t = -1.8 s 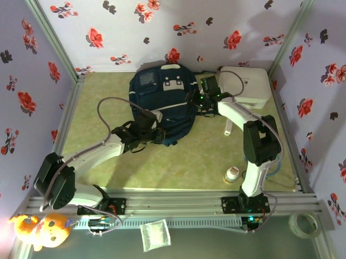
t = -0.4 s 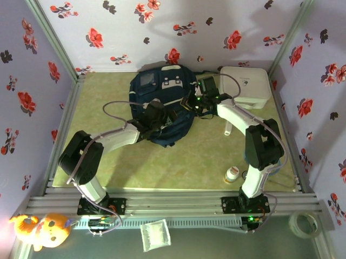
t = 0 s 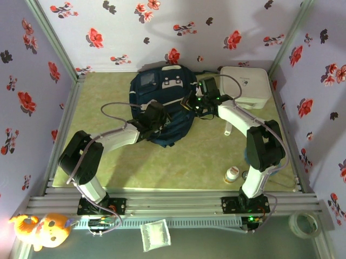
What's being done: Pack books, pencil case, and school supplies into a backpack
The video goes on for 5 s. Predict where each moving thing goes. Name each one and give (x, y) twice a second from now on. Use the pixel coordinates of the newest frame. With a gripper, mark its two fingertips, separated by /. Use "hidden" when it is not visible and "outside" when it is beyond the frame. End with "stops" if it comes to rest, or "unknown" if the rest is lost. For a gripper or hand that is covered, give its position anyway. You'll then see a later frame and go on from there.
navy blue backpack: (163, 105) (164, 106) (164, 108) (164, 108) (164, 108) (164, 108) (164, 108) (166, 108) (170, 108) (173, 107) (174, 106)
small white oblong item: (229, 124) (229, 124) (229, 124) (229, 124) (230, 124) (230, 121) (230, 118) (223, 113) (206, 103) (193, 97) hidden
left gripper: (168, 115)/(170, 119) (152, 127)/(153, 130) (156, 128)/(156, 135) (166, 121)/(162, 131) (173, 120)/(165, 129) (176, 125)/(166, 132) (173, 126)/(167, 129) (172, 115)/(170, 117) (179, 100)/(177, 103) (183, 93)/(181, 95) (185, 90)/(183, 92)
right gripper: (182, 105)/(181, 103) (184, 107)/(183, 104) (204, 106)/(203, 101) (219, 118)/(234, 122) (224, 123)/(237, 127) (226, 121)/(234, 123) (226, 117)/(232, 120) (221, 113)/(225, 113) (207, 106)/(208, 101) (197, 102)/(195, 94) (201, 106)/(193, 91)

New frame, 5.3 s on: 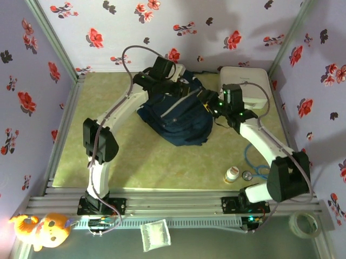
left gripper: (189, 85)/(187, 96) (176, 115)/(171, 124) (169, 129)/(161, 135) (168, 131)/(163, 135) (167, 133)/(164, 135) (168, 128)/(167, 130) (172, 122)/(170, 124) (172, 120)/(171, 122) (172, 120)/(171, 122) (172, 120)/(171, 122) (170, 122)/(168, 124)
right gripper: (208, 111)/(198, 96) (208, 119)/(201, 110) (207, 120)/(201, 111) (207, 119)/(201, 110) (207, 119)/(201, 110) (201, 121)/(197, 112) (186, 126)/(185, 116) (180, 126)/(180, 116) (181, 124)/(181, 116) (181, 125)/(181, 121) (186, 123)/(186, 120)

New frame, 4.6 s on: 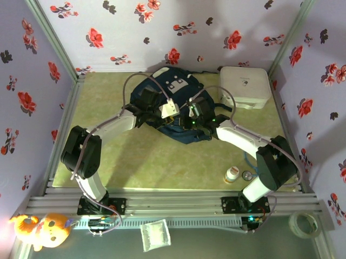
navy blue backpack: (172, 104) (170, 106) (169, 108) (160, 111) (155, 113) (154, 113) (153, 112) stops
left gripper: (172, 120)/(171, 122) (169, 122)/(167, 125) (166, 125)/(164, 127) (163, 126)/(159, 131) (159, 126)/(156, 131) (157, 125)/(155, 128) (157, 125)/(155, 128) (152, 118)/(146, 125) (117, 117)/(122, 122) (76, 130)/(107, 123) (82, 126)/(111, 121)
right gripper: (181, 125)/(181, 122) (188, 122)/(188, 119) (195, 119)/(195, 117) (179, 125)/(178, 121) (169, 128)/(168, 123) (177, 122)/(175, 118) (180, 114)/(178, 111) (191, 110)/(190, 104) (220, 118)/(233, 114) (236, 129)/(267, 137) (234, 125)/(265, 133)

